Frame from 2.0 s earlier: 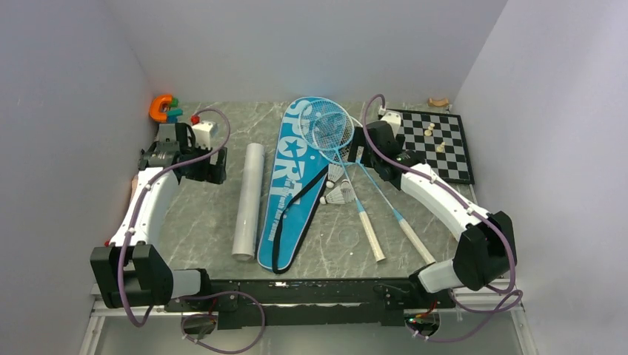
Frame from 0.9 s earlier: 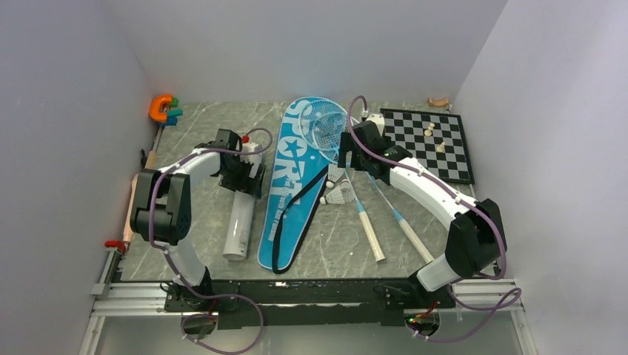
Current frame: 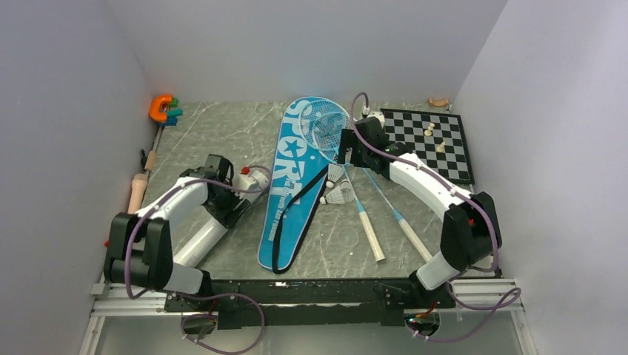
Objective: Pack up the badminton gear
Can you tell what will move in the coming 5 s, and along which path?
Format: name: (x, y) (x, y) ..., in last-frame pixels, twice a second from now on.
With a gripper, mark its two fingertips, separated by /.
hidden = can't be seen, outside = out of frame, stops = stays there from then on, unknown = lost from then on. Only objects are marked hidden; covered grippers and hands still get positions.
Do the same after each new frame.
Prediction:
white shuttlecock tube: (220, 218) (215, 226) (225, 230) (234, 233) (234, 233) (234, 233) (234, 233) (241, 225) (248, 216) stops
white shuttlecock: (335, 177) (334, 177) (334, 178) (334, 179) (333, 179) (333, 180) (336, 181) (327, 170) (313, 177) (304, 177) (302, 177)
robot's left gripper: (220, 215)/(233, 227) (224, 219)/(233, 234) (241, 226)/(246, 243) (241, 226)/(246, 243) (240, 225)/(246, 242) (240, 225)/(245, 243) (239, 225)/(245, 243) (246, 217)/(253, 234) (251, 209)/(258, 227) stops
robot's right gripper: (342, 157)/(369, 160) (341, 148)/(365, 152) (328, 164)/(345, 166) (330, 168)/(342, 169) (329, 160)/(345, 160) (322, 174)/(333, 173) (329, 173)/(329, 173) (322, 156)/(322, 156) (310, 166)/(310, 166) (302, 169)/(303, 169) (308, 167)/(318, 168)

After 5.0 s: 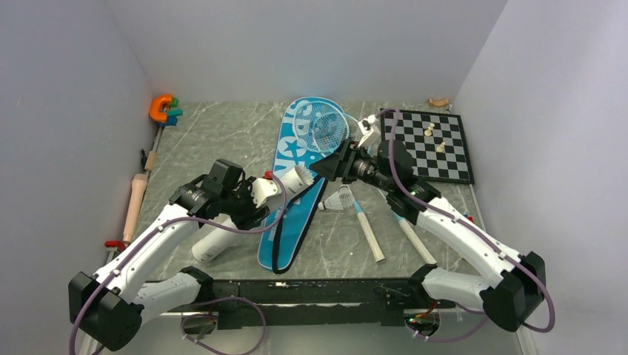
white shuttlecock: (332, 202) (332, 202) (332, 202) (332, 202) (332, 202) (331, 202) (330, 201) (328, 181) (318, 175) (307, 183) (303, 186)
white shuttlecock: (342, 198) (342, 198) (342, 198) (342, 198) (342, 198) (342, 199) (341, 198) (341, 194) (336, 204) (330, 202) (329, 202)
robot's right gripper: (311, 165)/(321, 165) (315, 173)/(326, 174) (307, 181)/(318, 181) (311, 166)/(330, 167) (335, 189)/(353, 193) (330, 194)/(342, 197) (331, 198)/(331, 198) (330, 179)/(330, 179) (323, 169)/(323, 169) (308, 180)/(308, 180) (296, 185)/(305, 185)

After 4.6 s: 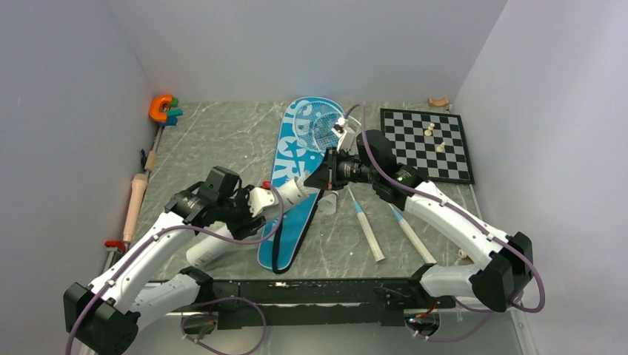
white shuttlecock: (304, 184) (302, 186) (300, 188) (298, 190) (298, 193) (299, 196) (298, 196) (299, 201) (299, 205) (299, 208) hidden
white shuttlecock: (329, 202) (329, 202) (329, 202) (329, 202) (329, 202) (329, 202) (329, 202) (329, 202) (329, 201) (323, 210) (314, 211)
robot's left gripper: (250, 214)/(257, 233) (250, 215)/(256, 234) (250, 216)/(256, 235) (251, 215)/(257, 234) (251, 216)/(257, 235) (250, 219)/(256, 238) (249, 220)/(254, 239) (248, 221)/(253, 240) (248, 224)/(253, 244) stops
robot's right gripper: (305, 183)/(305, 183) (300, 181)/(311, 181) (310, 180)/(322, 180) (300, 194)/(314, 193) (306, 182)/(325, 181) (325, 204)/(347, 202) (328, 208)/(345, 205) (338, 197)/(338, 197) (347, 183)/(347, 183) (332, 212)/(332, 212) (320, 218)/(321, 217)

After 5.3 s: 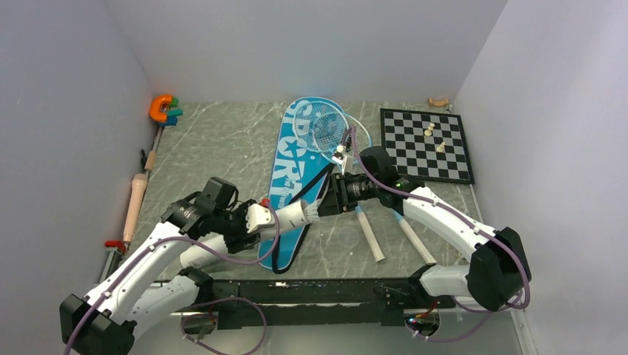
clear plastic tube lid: (346, 238) (346, 238) (346, 238) (346, 238) (346, 238) (346, 238) (346, 238) (346, 238) (346, 238) (337, 220) (321, 215)
robot's right gripper: (315, 213)/(321, 212) (301, 218)/(309, 215) (307, 210)/(320, 206) (309, 215)/(321, 212) (294, 216)/(307, 212) (328, 199)/(343, 197) (345, 234)/(359, 234) (350, 242)/(364, 242) (352, 238)/(356, 238) (344, 211)/(344, 211) (325, 211)/(325, 211)

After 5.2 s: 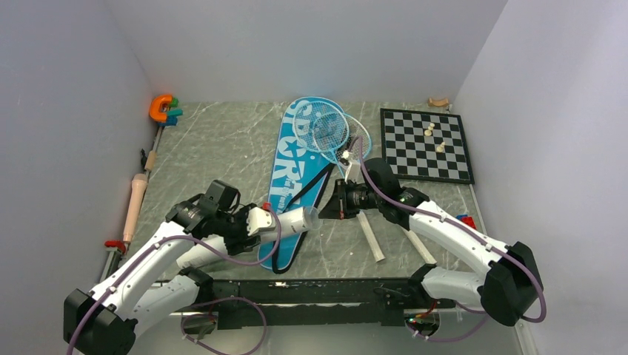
white shuttlecock tube: (243, 238) (243, 238) (243, 238) (243, 239) (243, 239) (242, 239) (241, 238) (240, 236) (241, 236) (242, 233) (230, 219)
clear plastic tube lid: (312, 219) (312, 219) (311, 219) (310, 220) (307, 220) (304, 219) (303, 216) (301, 213) (301, 212) (302, 208) (279, 183)
robot's left gripper: (251, 230)/(253, 249) (251, 230)/(253, 250) (251, 230)/(253, 250) (251, 230)/(253, 250) (250, 232)/(252, 251) (249, 231)/(251, 250) (248, 229)/(250, 249) (248, 229)/(251, 248) (248, 230)/(251, 249) (250, 228)/(253, 246) (229, 188)/(240, 200)
robot's right gripper: (320, 215)/(320, 215) (321, 216)/(321, 216) (320, 216)/(320, 216) (318, 216)/(318, 216) (311, 219)/(311, 219) (308, 217)/(308, 217) (305, 215)/(305, 215) (304, 214)/(305, 213) (301, 211)/(307, 209) (303, 211)/(308, 209) (322, 168)/(343, 169)

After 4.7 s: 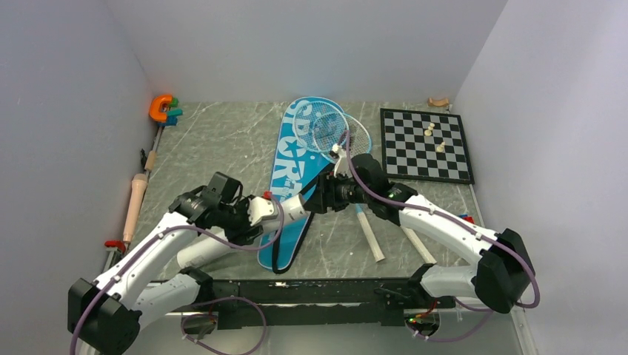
white shuttlecock tube: (242, 231) (221, 209) (209, 197) stops
clear plastic tube lid: (302, 206) (262, 167) (239, 147) stops
blue badminton racket: (346, 180) (346, 180) (346, 180) (346, 180) (346, 180) (347, 180) (357, 176) stops
robot's left gripper: (249, 224)/(253, 242) (212, 181)/(226, 189) (202, 186)/(223, 194) (227, 159)/(249, 175) (287, 175)/(304, 190) (304, 175)/(320, 191) (309, 183)/(321, 202) (309, 185)/(319, 200) (315, 190)/(315, 191) (310, 189)/(310, 189) (299, 170)/(310, 183)
robot's right gripper: (304, 206)/(317, 203) (326, 164)/(349, 166) (328, 180)/(351, 183) (328, 167)/(351, 170) (337, 170)/(356, 170) (343, 183)/(354, 182) (354, 177)/(364, 178) (349, 172)/(368, 174) (342, 170)/(361, 174) (329, 182)/(345, 188) (327, 183)/(341, 190)

